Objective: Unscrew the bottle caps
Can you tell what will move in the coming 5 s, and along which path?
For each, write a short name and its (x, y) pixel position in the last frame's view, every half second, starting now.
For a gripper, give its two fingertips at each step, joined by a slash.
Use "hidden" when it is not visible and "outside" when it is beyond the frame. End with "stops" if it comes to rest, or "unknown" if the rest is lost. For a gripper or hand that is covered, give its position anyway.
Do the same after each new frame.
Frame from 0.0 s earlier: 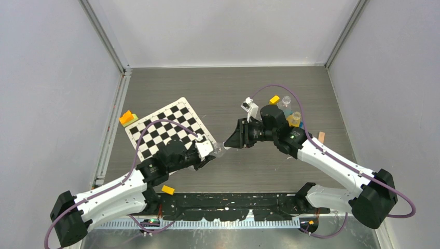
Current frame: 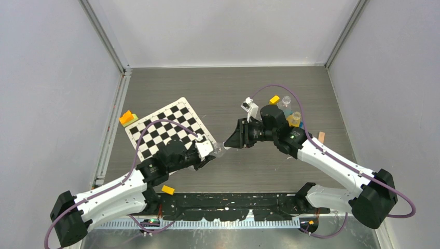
clear plastic bottle: (207, 153) (206, 153) (206, 152) (205, 151) (205, 150) (204, 150) (204, 149) (203, 148) stops
robot's left gripper: (213, 150)/(215, 155) (214, 150)/(216, 156) (216, 153)/(218, 159) (216, 159)/(218, 165) (217, 158)/(219, 164) (207, 139)/(211, 143) (207, 136)/(212, 140) (206, 135)/(211, 138) (212, 137)/(215, 140) (215, 137)/(217, 140) (204, 132)/(208, 135)
robot's right gripper: (225, 144)/(229, 142) (227, 147)/(231, 144) (229, 152)/(231, 147) (231, 157)/(232, 150) (233, 156)/(233, 146) (222, 125)/(233, 120) (208, 118)/(217, 118) (207, 116)/(214, 116) (213, 118)/(217, 117) (213, 118)/(214, 116) (211, 117)/(221, 114)

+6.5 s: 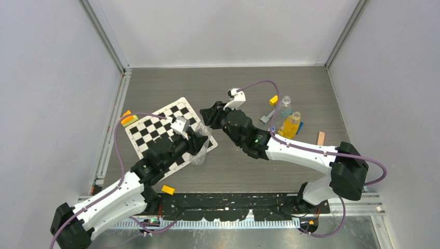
clear plastic bottle: (200, 144) (201, 145) (202, 146) (203, 148) (204, 149) (205, 151) (206, 152) (207, 153) stops
robot's left gripper: (202, 133)/(206, 135) (207, 134)/(210, 137) (212, 133)/(213, 136) (205, 130)/(209, 133) (203, 134)/(207, 137) (203, 134)/(208, 137) (209, 135)/(213, 138) (216, 136)/(217, 140) (209, 134)/(212, 138) (211, 148)/(213, 154) (210, 148)/(212, 154)
robot's right gripper: (202, 111)/(208, 111) (210, 113)/(214, 113) (212, 113)/(214, 112) (203, 118)/(212, 115) (201, 116)/(213, 114) (204, 114)/(209, 114) (212, 118)/(216, 117) (213, 120)/(214, 117) (226, 116)/(233, 111) (226, 140)/(235, 139) (225, 146)/(230, 145)

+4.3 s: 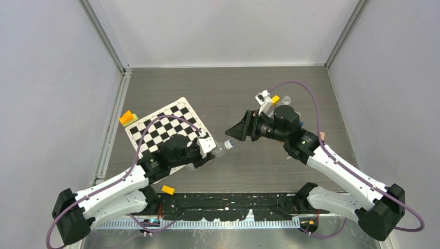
robot's left gripper: (212, 149)/(214, 154) (210, 147)/(213, 153) (210, 148)/(212, 154) (211, 150)/(213, 156) (213, 157)/(215, 163) (215, 163)/(215, 170) (215, 157)/(216, 163) stops
robot's right gripper: (226, 132)/(236, 130) (226, 147)/(231, 147) (226, 144)/(229, 144) (227, 149)/(229, 147) (230, 159)/(231, 154) (234, 166)/(233, 159) (229, 158)/(234, 145) (227, 153)/(233, 148) stops

